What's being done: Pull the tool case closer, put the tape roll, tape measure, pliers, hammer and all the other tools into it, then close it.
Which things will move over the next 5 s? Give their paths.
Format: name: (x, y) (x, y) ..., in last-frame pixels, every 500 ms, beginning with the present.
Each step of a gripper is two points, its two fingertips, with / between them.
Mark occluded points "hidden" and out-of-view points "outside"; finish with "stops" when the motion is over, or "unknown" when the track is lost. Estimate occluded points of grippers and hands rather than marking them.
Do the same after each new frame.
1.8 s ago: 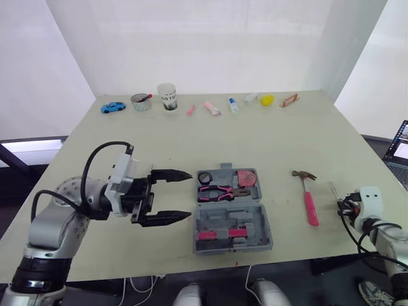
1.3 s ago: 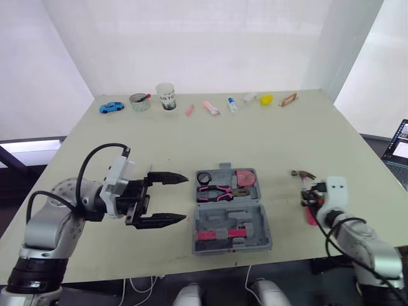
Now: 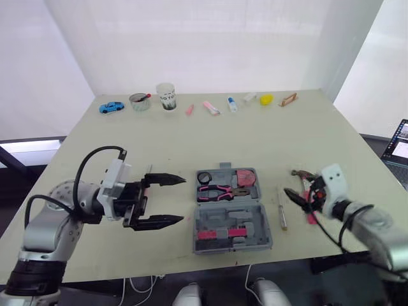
clear tester screwdriver: (281, 208) (282, 208) (281, 208) (281, 207) (286, 209) (285, 204) (288, 198) (289, 201) (291, 204) (287, 207) (285, 206)
left gripper: (186, 180)/(184, 217) (180, 184)/(178, 220) (179, 188)/(177, 225) (180, 188)/(179, 225) (182, 186)/(181, 223) (185, 186)/(184, 224) (187, 185)/(187, 221) (191, 181)/(190, 217) (192, 180)/(192, 216) (190, 182)/(190, 218) (186, 183)/(183, 221)
right gripper: (284, 189)/(306, 177) (286, 213)/(277, 184) (293, 219)/(271, 201) (295, 212)/(270, 203) (287, 210)/(283, 210) (286, 206)/(282, 205) (287, 200)/(285, 197) (286, 201)/(288, 199) (287, 202)/(292, 200) (282, 205)/(288, 200) (274, 210)/(290, 200)

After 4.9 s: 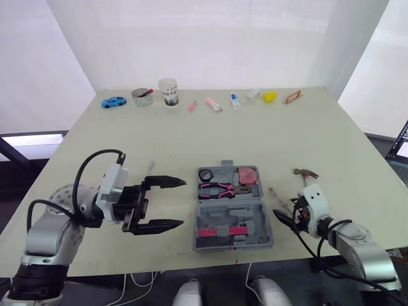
clear tester screwdriver: (285, 206) (285, 206) (284, 204) (256, 197) (235, 203) (230, 207) (224, 210) stops
left gripper: (187, 183)/(184, 222) (183, 181)/(180, 220) (180, 180)/(178, 218) (173, 178)/(172, 214) (160, 183)/(161, 216) (158, 185)/(158, 217) stops
right gripper: (273, 210)/(291, 200) (277, 206)/(286, 200) (278, 202)/(282, 199) (252, 200)/(254, 194) (230, 206)/(231, 201) (227, 210)/(227, 206) (221, 213)/(221, 208) (221, 214)/(221, 207) (222, 211)/(222, 207) (220, 210)/(220, 207) (219, 210)/(220, 207)

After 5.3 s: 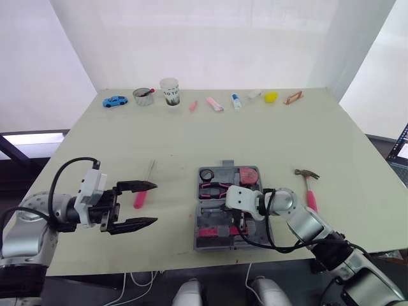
left gripper: (157, 186)/(158, 219) (158, 186)/(159, 219) (158, 186)/(159, 219) (159, 186)/(159, 219) (147, 187)/(154, 214) (133, 188)/(147, 207) (118, 201)/(139, 213) (89, 225)/(115, 233) (118, 198)/(138, 215) (162, 180)/(173, 206) (193, 171)/(197, 204)
right gripper: (220, 210)/(221, 207) (221, 210)/(222, 207) (223, 210)/(224, 207) (223, 210)/(224, 207) (249, 203)/(256, 197) (281, 194)/(295, 184) (316, 200)/(340, 190) (344, 233)/(370, 226) (325, 202)/(349, 194) (304, 187)/(327, 181) (293, 181)/(311, 176)

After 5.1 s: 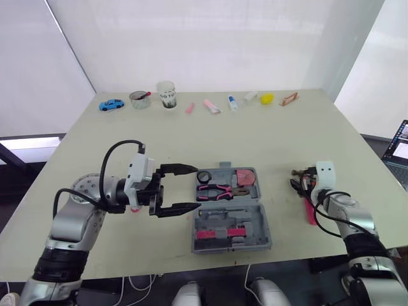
pink-handled hammer: (307, 197) (304, 201) (300, 205) (293, 210) (288, 214) (288, 214) (288, 214) (288, 214) (286, 213) (286, 214) (297, 212)
left gripper: (198, 170)/(201, 204) (199, 172)/(201, 207) (199, 173)/(201, 209) (200, 172)/(202, 208) (200, 172)/(202, 208) (198, 173)/(201, 209) (191, 178)/(194, 213) (189, 180)/(194, 215) (187, 181)/(193, 216) (187, 179)/(193, 214) (191, 179)/(196, 215)
right gripper: (291, 180)/(309, 175) (292, 186)/(302, 183) (290, 191)/(295, 189) (283, 194)/(290, 192) (281, 197)/(293, 192) (287, 196)/(299, 178) (292, 198)/(284, 173) (293, 199)/(276, 186) (292, 199)/(276, 195) (290, 199)/(285, 198) (302, 200)/(298, 197)

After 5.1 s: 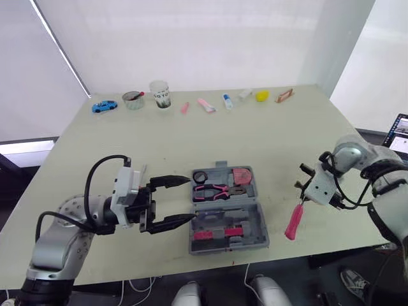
pink-handled hammer: (300, 211) (291, 193) (289, 189) (293, 193) (291, 195) (290, 195) (289, 195) (280, 194) (258, 194) (243, 205) (239, 219)
left gripper: (191, 180)/(197, 215) (193, 181)/(197, 217) (196, 178)/(200, 213) (197, 176)/(201, 210) (197, 175)/(201, 210) (198, 176)/(200, 211) (197, 180)/(195, 218) (191, 184)/(186, 222) (179, 188)/(174, 226) (167, 194)/(162, 231) (162, 198)/(154, 236)
right gripper: (305, 200)/(301, 197) (296, 193)/(296, 189) (294, 200)/(297, 196) (294, 205)/(301, 202) (287, 202)/(300, 200) (282, 203)/(298, 198) (285, 202)/(294, 197) (281, 200)/(285, 196) (262, 199)/(266, 194) (249, 209)/(251, 202) (245, 221)/(246, 216)

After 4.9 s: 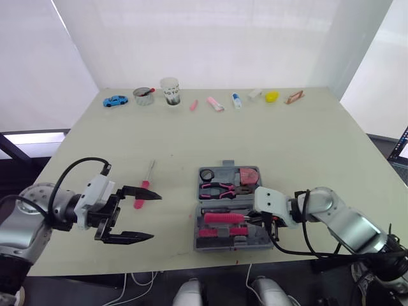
pink-handled hammer: (240, 219) (236, 220) (233, 220) stops
left gripper: (162, 198)/(154, 236) (163, 197)/(155, 235) (163, 197)/(155, 235) (163, 196)/(155, 234) (164, 194)/(157, 231) (162, 191)/(157, 226) (159, 184)/(157, 216) (140, 180)/(150, 201) (112, 198)/(131, 211) (102, 205)/(126, 213) (106, 200)/(131, 205)
right gripper: (246, 221)/(247, 215) (240, 222)/(242, 217) (238, 224)/(239, 217) (236, 225)/(237, 216) (235, 222)/(235, 213) (233, 219)/(233, 213) (235, 207)/(236, 204) (270, 189)/(279, 180) (310, 197)/(329, 186) (316, 200)/(337, 188) (304, 197)/(322, 182)

